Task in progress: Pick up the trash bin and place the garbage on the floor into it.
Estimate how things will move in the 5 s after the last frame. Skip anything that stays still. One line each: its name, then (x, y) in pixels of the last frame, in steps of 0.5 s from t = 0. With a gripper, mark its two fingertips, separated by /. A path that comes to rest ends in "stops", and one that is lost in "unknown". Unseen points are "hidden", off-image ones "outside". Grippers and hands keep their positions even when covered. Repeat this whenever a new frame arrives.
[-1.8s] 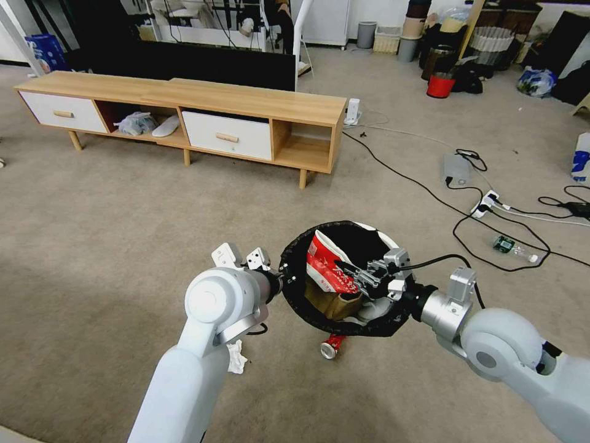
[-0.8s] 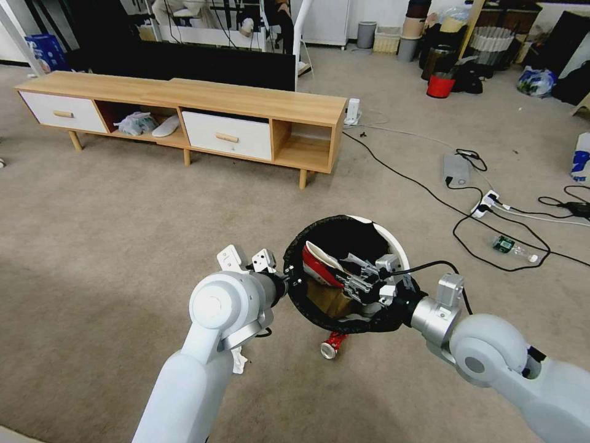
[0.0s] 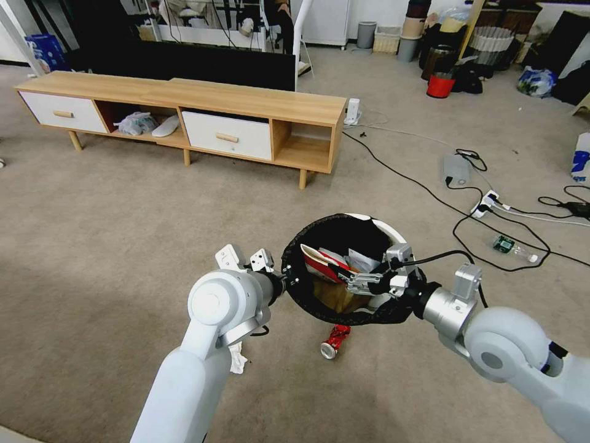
trash bin with black liner: (348, 270) (326, 263) (320, 266) (288, 263) (256, 261) (219, 260) (184, 258) (171, 256) (170, 255) (171, 258) (178, 262)
red and white paper bag: (325, 264) (311, 264) (304, 267) (273, 264) (241, 261) (203, 259) (169, 257) (157, 256) (155, 255) (157, 258) (164, 262)
robot's left gripper: (294, 277)/(294, 277) (282, 278)/(282, 278) (276, 280)/(276, 280) (243, 276)/(243, 276) (211, 275)/(211, 275) (177, 276)/(177, 276) (137, 277)/(137, 277) (127, 275)/(127, 275) (127, 273)/(127, 273) (129, 276)/(129, 276) (137, 279)/(137, 279)
robot's right gripper: (364, 245)/(334, 262) (371, 233)/(340, 251) (370, 224)/(339, 243) (387, 191)/(355, 210) (404, 189)/(370, 200) (368, 231)/(337, 228) (332, 273)/(302, 258) (310, 302)/(281, 283) (321, 334)/(292, 316) (334, 345)/(305, 327) (347, 338)/(319, 319)

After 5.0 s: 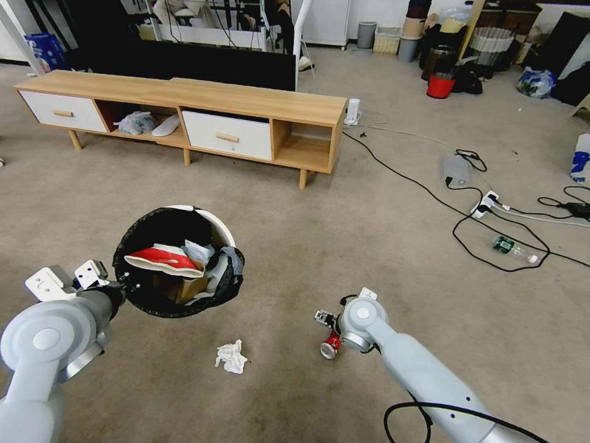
trash bin with black liner: (178, 262) (178, 265) (179, 267) (177, 267) (175, 268) (174, 269) (176, 269) (178, 269) (190, 269) (217, 277) (255, 295)
red and white paper bag: (164, 262) (165, 265) (165, 267) (163, 267) (161, 268) (160, 269) (163, 268) (165, 268) (176, 268) (203, 275) (240, 290)
crushed red soda can: (336, 341) (336, 341) (336, 341) (336, 341) (336, 341) (336, 341) (334, 339) (332, 338) (335, 334) (359, 315) (395, 272)
robot's left gripper: (137, 279)/(137, 279) (137, 281)/(137, 281) (139, 284)/(139, 284) (135, 286)/(136, 285) (134, 286)/(134, 286) (133, 287)/(133, 287) (135, 285)/(135, 285) (136, 286)/(136, 286) (146, 285)/(146, 285) (176, 286)/(176, 286) (214, 295)/(214, 295)
robot's right gripper: (347, 338)/(319, 319) (340, 338)/(313, 320) (348, 336)/(321, 318) (351, 341)/(324, 324) (344, 339)/(318, 323) (345, 342)/(319, 326) (342, 338)/(325, 328) (338, 335)/(328, 330) (338, 334)/(332, 330) (372, 307)/(364, 304) (406, 257)/(397, 256)

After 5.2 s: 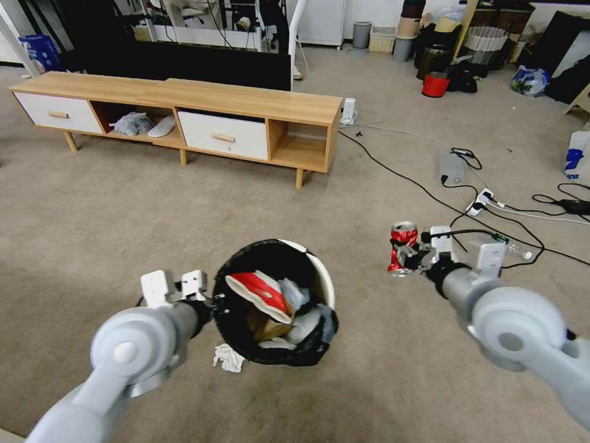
trash bin with black liner: (275, 303) (327, 312) (356, 278) (367, 269) (367, 264) (366, 265) (367, 266) (368, 267) (357, 265) (342, 264) (273, 270)
red and white paper bag: (260, 296) (312, 306) (338, 277) (348, 269) (350, 264) (349, 265) (350, 265) (350, 267) (339, 267) (325, 267) (259, 271)
crushed red soda can: (403, 248) (412, 219) (391, 222) (386, 231) (382, 244) (382, 252) (383, 253) (377, 257) (364, 260) (349, 263) (283, 268)
robot's left gripper: (231, 298)/(231, 298) (282, 306)/(283, 306) (307, 285)/(307, 285) (320, 279)/(320, 279) (320, 274)/(320, 274) (320, 273)/(320, 273) (320, 275)/(321, 275) (323, 278)/(323, 278) (323, 280)/(323, 279) (294, 277)/(295, 276) (221, 281)/(221, 281)
robot's right gripper: (404, 239)/(394, 239) (411, 209)/(401, 213) (390, 212)/(380, 216) (384, 221)/(374, 226) (381, 233)/(373, 237) (380, 243)/(372, 248) (383, 244)/(373, 250) (390, 236)/(362, 255) (393, 230)/(358, 255) (405, 200)/(366, 225) (403, 211)/(365, 229)

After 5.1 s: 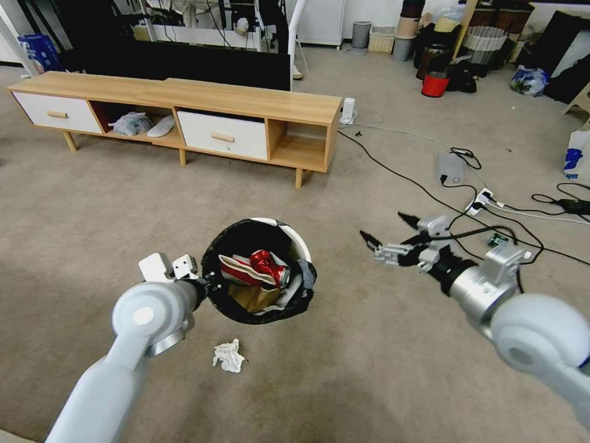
trash bin with black liner: (259, 271) (242, 277) (237, 269) (238, 266) (236, 264) (234, 262) (232, 261) (230, 262) stops
red and white paper bag: (245, 271) (229, 273) (225, 266) (226, 264) (224, 262) (222, 260) (221, 259) (219, 259) stops
crushed red soda can: (270, 269) (254, 271) (251, 263) (252, 261) (250, 259) (247, 258) (246, 257) (244, 257) stops
crumpled white tissue: (229, 356) (229, 356) (230, 355) (252, 348) (271, 346) (290, 344) (301, 343) stops
robot's left gripper: (216, 280)/(216, 280) (198, 282)/(198, 282) (195, 277)/(196, 277) (196, 274)/(196, 274) (193, 273)/(193, 273) (191, 270)/(191, 270) (191, 267)/(191, 267) (188, 266)/(188, 266) (188, 267)/(188, 267) (189, 270)/(189, 270) (187, 272)/(187, 272)
robot's right gripper: (400, 218)/(362, 234) (371, 246)/(336, 259) (360, 258)/(326, 270) (362, 256)/(329, 267) (356, 255)/(323, 265) (343, 272)/(312, 278) (338, 294)/(307, 297) (325, 309)/(295, 313) (308, 320)/(280, 325) (317, 332)/(289, 336) (312, 340)/(284, 344)

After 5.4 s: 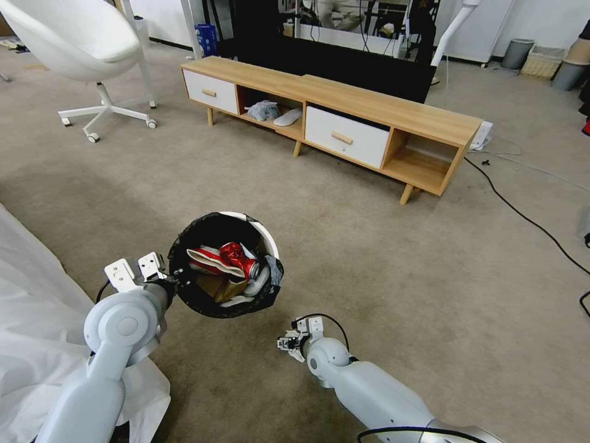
trash bin with black liner: (226, 265) (225, 265) (225, 265) (226, 266) (226, 267) (230, 268) (240, 265) (244, 264) (258, 275) (316, 285) (349, 273)
red and white paper bag: (215, 262) (215, 262) (216, 263) (217, 263) (217, 264) (221, 265) (230, 261) (234, 260) (248, 271) (303, 283) (335, 271)
crushed red soda can: (240, 260) (240, 260) (240, 260) (241, 261) (241, 261) (245, 262) (255, 259) (260, 258) (274, 270) (327, 281) (362, 269)
crumpled white tissue: (295, 345) (290, 345) (286, 345) (283, 344) (282, 341) (278, 331) (319, 306) (363, 301) (402, 258) (427, 226) (397, 244)
robot's left gripper: (184, 272)/(184, 272) (184, 272)/(184, 272) (184, 273)/(184, 273) (184, 273)/(184, 273) (185, 274)/(185, 274) (190, 273)/(190, 273) (198, 269)/(198, 269) (202, 267)/(202, 267) (215, 277)/(215, 276) (272, 290)/(272, 289) (318, 277)/(318, 277)
robot's right gripper: (306, 344)/(278, 349) (293, 347)/(265, 352) (295, 344)/(267, 350) (291, 344)/(267, 349) (282, 345)/(276, 346) (278, 336)/(278, 336) (315, 314)/(315, 314) (362, 306)/(362, 306) (400, 263)/(399, 263) (427, 229)/(426, 229) (392, 245)/(392, 245)

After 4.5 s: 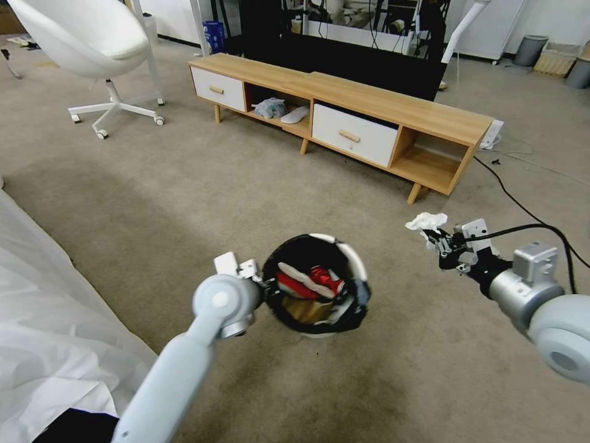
trash bin with black liner: (316, 285) (349, 273) (379, 261) (391, 253) (399, 247) (399, 249) (399, 252) (398, 253) (397, 254) (395, 255) (399, 261)
red and white paper bag: (303, 283) (335, 271) (363, 259) (374, 251) stops
crushed red soda can: (327, 281) (362, 269) (391, 257) (399, 248) (407, 244) stops
crumpled white tissue: (427, 226) (397, 244) (373, 260) (373, 270) (376, 262) (375, 264) (375, 265) (376, 266) (380, 265) stops
robot's left gripper: (272, 290)/(272, 289) (318, 277)/(318, 277) (334, 268)/(334, 268) (342, 260)/(342, 260) (348, 257)/(348, 257) stops
robot's right gripper: (427, 229)/(426, 229) (392, 245)/(392, 245) (375, 267)/(374, 267) (376, 277)/(376, 277) (380, 268)/(380, 268) (381, 270)/(381, 270) (376, 271)/(376, 271) (377, 276)/(377, 276) (380, 274)/(380, 275) (385, 271)/(385, 271) (387, 268)/(377, 275)

